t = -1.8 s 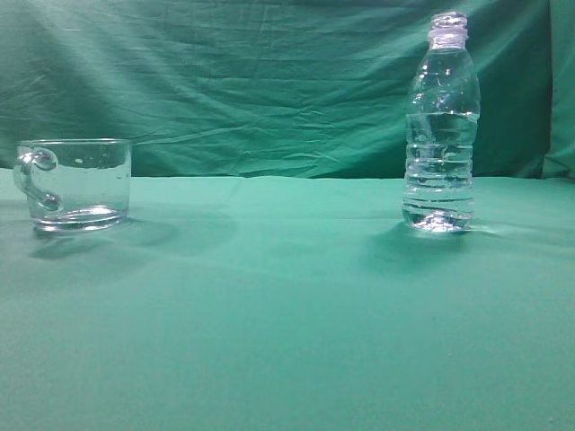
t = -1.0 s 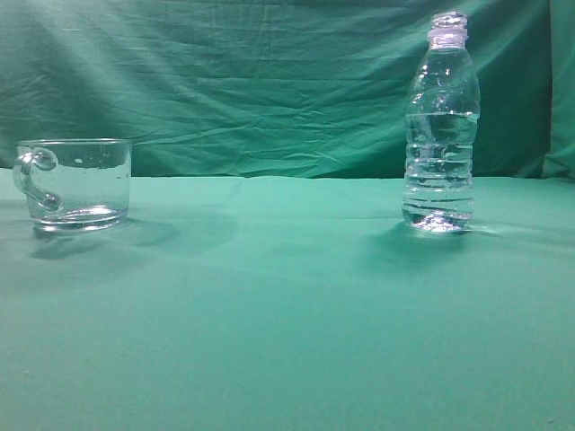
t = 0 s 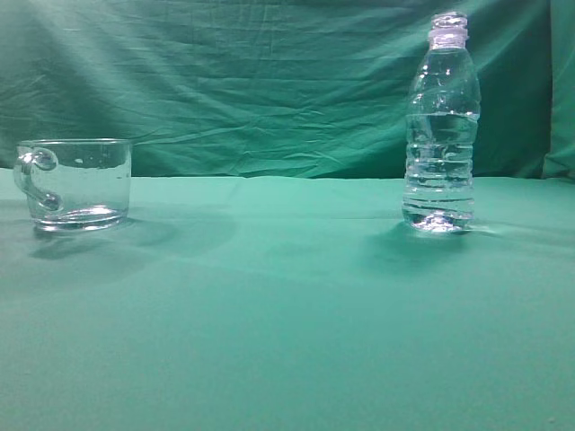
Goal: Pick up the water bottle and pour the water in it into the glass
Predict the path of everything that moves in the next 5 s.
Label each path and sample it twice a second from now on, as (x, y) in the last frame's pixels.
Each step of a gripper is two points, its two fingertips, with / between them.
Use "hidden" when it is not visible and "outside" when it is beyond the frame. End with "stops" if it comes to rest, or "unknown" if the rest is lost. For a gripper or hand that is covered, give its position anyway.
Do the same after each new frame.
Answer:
clear plastic water bottle: (442, 127) (442, 127) (442, 127) (442, 127) (440, 127) (437, 127) (419, 95) (393, 45) (321, 25) (243, 30) (210, 51)
robot's right gripper: outside outside (535, 39)/outside (432, 95)/(499, 111) (392, 154)/(453, 167) (385, 167)/(436, 175) (398, 168)/(425, 172) (360, 91)/(385, 91) (325, 70)/(343, 59) (254, 92)/(267, 75) (221, 113)/(230, 93)

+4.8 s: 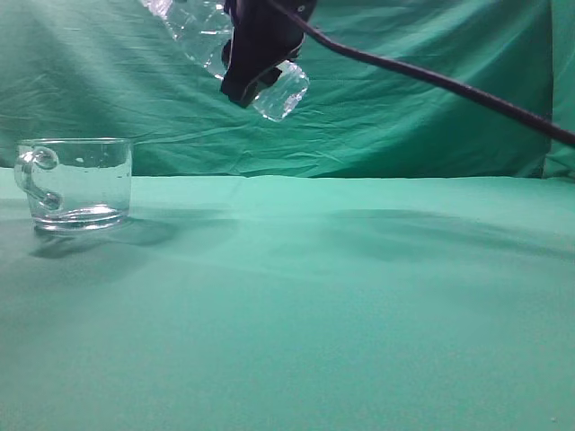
clear plastic water bottle: (217, 42) (199, 65) (189, 79) (191, 78) (193, 76) (196, 64) (200, 49) (205, 32) (260, 1) (331, 0) (420, 14)
robot's right gripper: (237, 99)/(249, 80) (216, 125)/(222, 103) (214, 116)/(213, 92) (223, 109)/(217, 84) (222, 106)/(216, 82) (224, 106)/(219, 81) (215, 108)/(219, 85) (206, 75)/(227, 64) outside outside/(297, 4) (413, 44)/(435, 50)

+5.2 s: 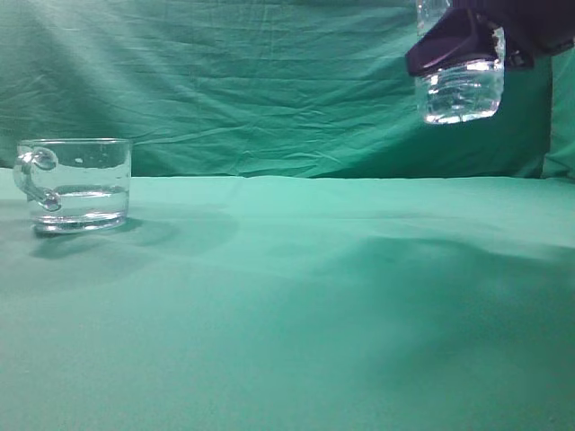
clear plastic water bottle: (457, 22) (450, 90) (442, 114) (441, 119) (439, 125) stops
robot's right gripper: (417, 69)/(436, 75) (408, 139)/(427, 142) (401, 156)/(419, 161) (396, 166)/(429, 174) (397, 43)/(437, 56) outside outside stops

